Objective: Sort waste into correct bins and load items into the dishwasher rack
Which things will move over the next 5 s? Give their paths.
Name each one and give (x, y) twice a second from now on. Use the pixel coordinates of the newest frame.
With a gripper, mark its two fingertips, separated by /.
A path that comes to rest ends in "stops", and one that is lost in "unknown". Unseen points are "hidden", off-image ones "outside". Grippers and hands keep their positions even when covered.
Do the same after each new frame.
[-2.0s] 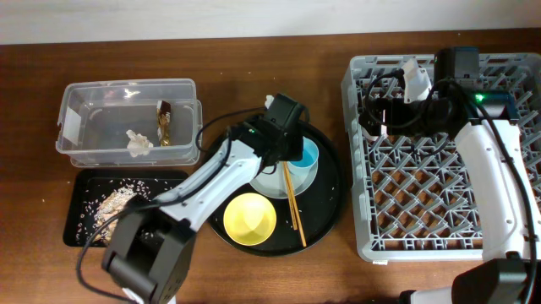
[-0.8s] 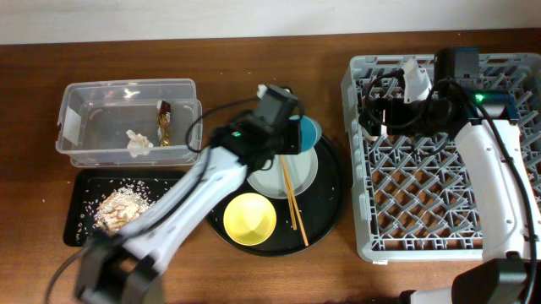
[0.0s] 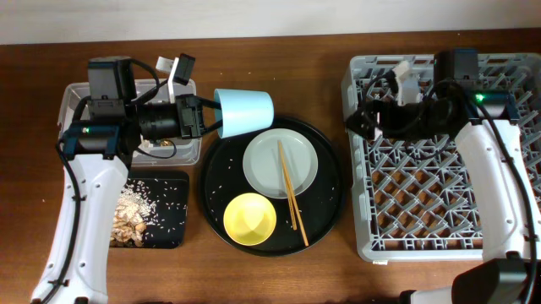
light blue cup: (243, 112) (268, 122) (278, 126) (280, 127) (282, 127) (281, 125) (293, 121) (331, 138) (383, 155) (387, 156) (388, 158)
robot's left gripper: (236, 113)/(236, 113) (252, 117)/(252, 117) (276, 126)/(276, 126) (275, 126)/(275, 126) (275, 127)/(275, 127) (273, 126)/(277, 129) (246, 121)/(260, 121) (238, 124)/(253, 123) (238, 129)/(252, 128) stops
robot's right gripper: (344, 124)/(372, 125) (325, 132)/(319, 120) (298, 152)/(289, 136) (289, 154)/(280, 136) (288, 149)/(280, 131) (287, 146)/(280, 129) (291, 133)/(293, 122) (337, 144)/(356, 142) (382, 158)/(404, 158) stops

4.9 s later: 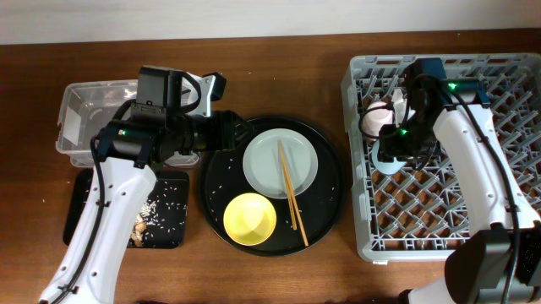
wooden chopstick: (287, 185) (287, 185) (287, 185) (287, 185) (287, 185) (287, 185) (287, 185) (287, 185) (285, 185) (279, 184) (274, 184)
robot's left gripper: (237, 130)/(252, 129) (238, 131)/(252, 129) (238, 131)/(252, 129) (238, 130)/(252, 129) (199, 122)/(216, 118) (157, 136)/(195, 121) stops
robot's right gripper: (382, 158)/(404, 158) (382, 160)/(404, 160) (381, 155)/(403, 155) (378, 157)/(407, 156) (338, 149)/(361, 148) (298, 155)/(314, 150) (297, 173)/(307, 170) (296, 179)/(304, 177) (288, 183)/(295, 180) (290, 187)/(297, 184) (295, 186)/(296, 186)

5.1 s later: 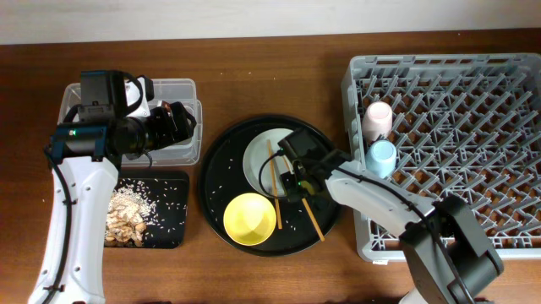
wooden chopstick: (301, 193) (362, 145) (436, 130) (439, 140) (436, 147) stops
wooden chopstick: (274, 184) (274, 184) (274, 184) (274, 184) (274, 184) (274, 184) (274, 184) (275, 184) (283, 186) (321, 146) (414, 115)
robot's right gripper: (295, 184)/(295, 184) (349, 125)/(350, 125) (446, 114)/(446, 113) (428, 119)/(447, 115) (389, 109)/(411, 107) (284, 138)/(302, 135) (265, 163)/(281, 158) (271, 175)/(279, 172) (279, 178)/(279, 178) (319, 126)/(320, 126) (425, 98)/(426, 98)

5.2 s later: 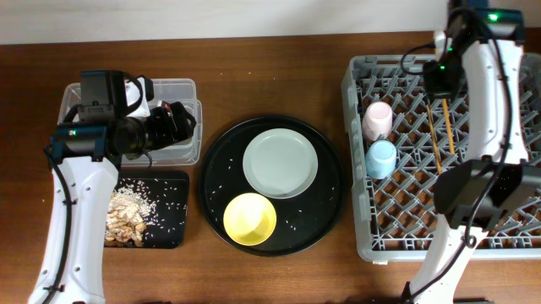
wooden chopstick: (445, 104) (451, 103) (440, 119) (422, 135) (421, 136) (421, 136) hidden hidden (421, 136) stops
robot's right gripper: (441, 96)/(441, 96) (453, 93)/(454, 93) (438, 108)/(447, 108) (424, 110)/(438, 111) (355, 110)/(365, 113) (303, 134)/(316, 130) (316, 181)/(326, 177) (309, 182)/(329, 173) (268, 200)/(282, 192) (263, 210)/(272, 204) (265, 213)/(269, 211)

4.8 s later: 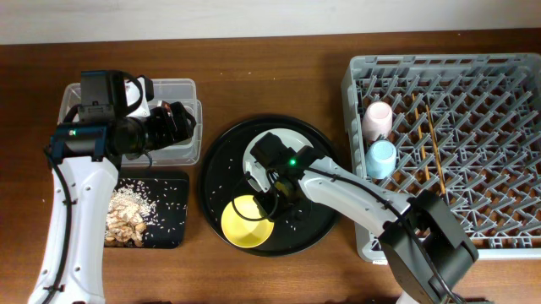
yellow bowl: (248, 221) (248, 221) (250, 223) (255, 197) (364, 83) (460, 48) (481, 62) (473, 70) (474, 63) (466, 74) (455, 83)
robot's right gripper: (262, 215)/(269, 210) (265, 213)/(269, 210) (267, 214)/(269, 213) (269, 192)/(269, 192) (406, 67)/(406, 67) (518, 55)/(518, 55) (494, 81)/(495, 81) (459, 80)/(459, 80) (488, 64)/(488, 64) (474, 81)/(474, 81) (457, 85)/(460, 84)

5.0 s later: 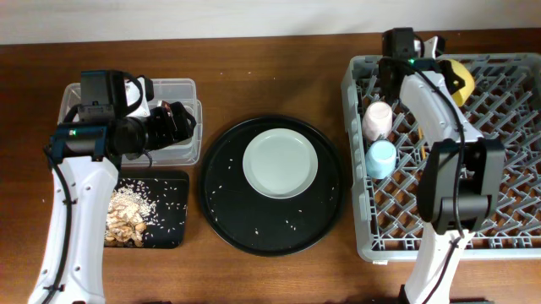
yellow bowl: (455, 83) (445, 96) hidden (443, 99) (433, 108) (429, 110) stops
robot's right gripper: (457, 85)/(460, 84) (424, 101)/(433, 97) (414, 88)/(427, 84) (489, 92)/(489, 92) (436, 92)/(436, 92) (430, 78)/(431, 78) (315, 124)/(322, 122) (312, 136)/(328, 135) (310, 154)/(323, 153) (307, 157)/(320, 155) (312, 159)/(315, 159)

